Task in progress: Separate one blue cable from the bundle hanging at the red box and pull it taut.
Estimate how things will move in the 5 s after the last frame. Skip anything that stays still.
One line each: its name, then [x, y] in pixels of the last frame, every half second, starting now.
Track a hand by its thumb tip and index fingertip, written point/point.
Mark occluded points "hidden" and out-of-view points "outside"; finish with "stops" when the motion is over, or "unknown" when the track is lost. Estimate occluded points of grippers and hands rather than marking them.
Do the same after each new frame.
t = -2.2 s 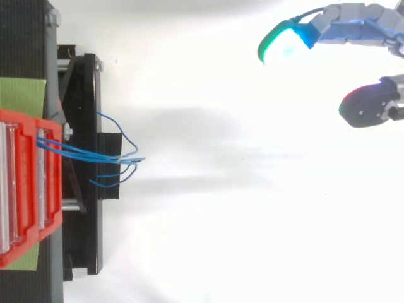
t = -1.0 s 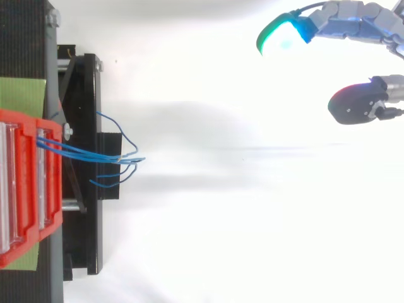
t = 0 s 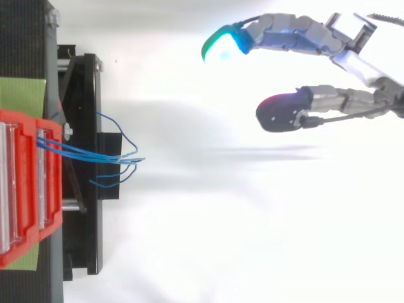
blue cable: [106, 156] [106, 156] [106, 156] [106, 156] [106, 156] [106, 156] [106, 156] [107, 157] [109, 160] [112, 163] [117, 166]
blue cable: [104, 160] [104, 160] [104, 160] [104, 160] [104, 160] [104, 160] [104, 160] [105, 161] [106, 161] [108, 164] [112, 169]
blue cable: [102, 160] [102, 160] [102, 160] [102, 160] [102, 160] [102, 160] [102, 160] [103, 160] [104, 162] [105, 164] [107, 169]
robot hand: [254, 106]/[211, 73] [215, 141]/[173, 103] [191, 157]/[148, 115] [184, 162]/[138, 115] [180, 166]/[132, 117] [170, 173]/[125, 128] [156, 182]/[117, 144] [147, 190]/[116, 159] [143, 197]/[119, 168] [133, 201]/[115, 175] [123, 206]/[114, 184]

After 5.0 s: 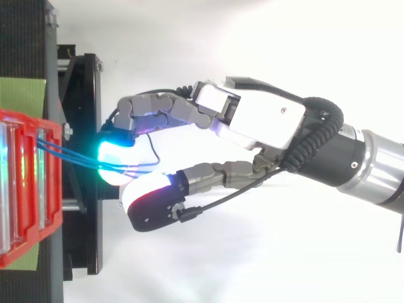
blue cable: [117, 166] [121, 169] [122, 180] [124, 187] [128, 187] [133, 186] [137, 186] [142, 189] [148, 192] [138, 189] [138, 188]
blue cable: [112, 169] [115, 172] [116, 182] [118, 189] [122, 190] [125, 191] [128, 191] [130, 195] [131, 198] [129, 192] [129, 191]
blue cable: [107, 169] [109, 171] [107, 181] [107, 188] [109, 190] [110, 191] [111, 191] [115, 195] [119, 199] [109, 198] [106, 198]
robot hand: [123, 206]/[114, 184] [121, 202]/[121, 189] [120, 214]/[121, 203] [123, 223]/[124, 211] [132, 230]/[131, 210] [139, 234]/[138, 210] [137, 229]/[140, 210] [137, 227]/[142, 210] [136, 225]/[143, 210] [143, 235]/[143, 209] [135, 221]/[143, 209]

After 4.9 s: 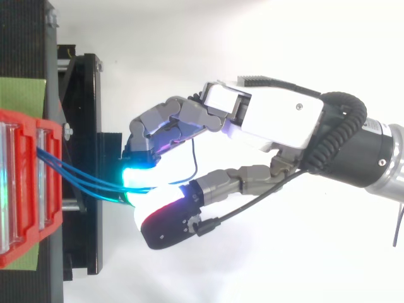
robot hand: [136, 223]/[143, 209] [132, 214]/[143, 208] [130, 203]/[143, 208] [129, 200]/[143, 207] [132, 211]/[143, 207] [135, 220]/[142, 207] [138, 225]/[140, 208] [135, 208]/[140, 209] [136, 203]/[142, 207] [138, 203]/[145, 205] [140, 204]/[148, 204]

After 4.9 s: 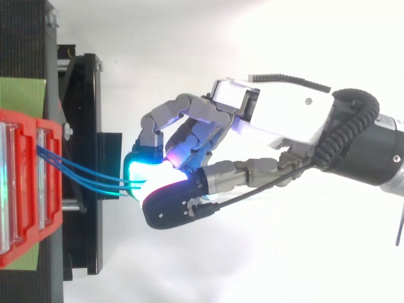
blue cable: [140, 182] [145, 184] [143, 184] [143, 180] [144, 176] [147, 176] [150, 175] [147, 176] [146, 177] [145, 174] [144, 171]
blue cable: [129, 188] [132, 189] [136, 192] [136, 188] [137, 183] [139, 181] [143, 179] [147, 185] [150, 187] [146, 181] [142, 175]
blue cable: [104, 193] [104, 193] [104, 191] [103, 186] [102, 181] [101, 179] [101, 179] [101, 181] [101, 182] [101, 180] [100, 177]
robot hand: [139, 203]/[147, 204] [143, 206]/[151, 204] [153, 223]/[151, 204] [157, 216]/[157, 199] [160, 209]/[163, 194] [158, 195]/[167, 192] [157, 186]/[168, 187] [162, 200]/[167, 186] [163, 205]/[167, 187] [162, 199]/[168, 186] [161, 193]/[169, 184]

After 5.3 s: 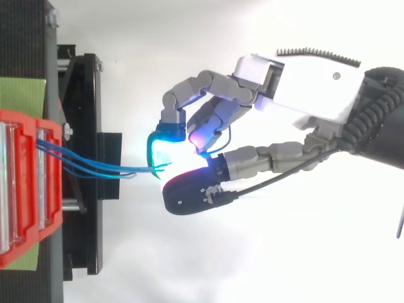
blue cable: [143, 169] [146, 167] [150, 165] [153, 163] [153, 159] [152, 156] [152, 154] [152, 153] [155, 150] [165, 143] [174, 137]
blue cable: [140, 171] [143, 169] [146, 167] [148, 165] [147, 163] [146, 161] [148, 164] [150, 167] [150, 163] [151, 160] [153, 157]
robot hand: [160, 189]/[169, 183] [167, 185]/[175, 178] [173, 180]/[181, 173] [179, 176]/[187, 168] [181, 172]/[189, 164] [182, 167]/[190, 159] [185, 169]/[191, 157] [188, 173]/[192, 156] [190, 163]/[195, 153] [196, 154]/[204, 149] [203, 144]/[213, 144]

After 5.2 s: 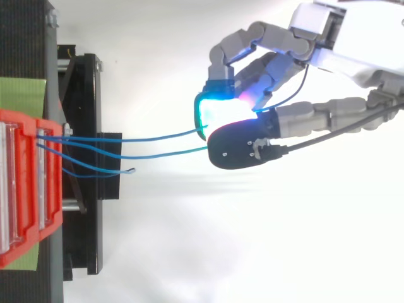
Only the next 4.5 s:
blue cable: [178, 134] [175, 133] [173, 133] [172, 134] [172, 138] [173, 140] [172, 139] [171, 140] [170, 137] [169, 131]
blue cable: [153, 156] [154, 158] [155, 161] [155, 162] [142, 165] [94, 175] [103, 171] [99, 173] stops
robot hand: [205, 140]/[217, 143] [213, 137]/[222, 138] [216, 135]/[224, 136] [214, 128]/[224, 136] [213, 127]/[224, 136] [212, 131]/[223, 137] [210, 129]/[220, 139] [211, 129]/[219, 140] [214, 124]/[220, 139] [218, 115]/[222, 136]

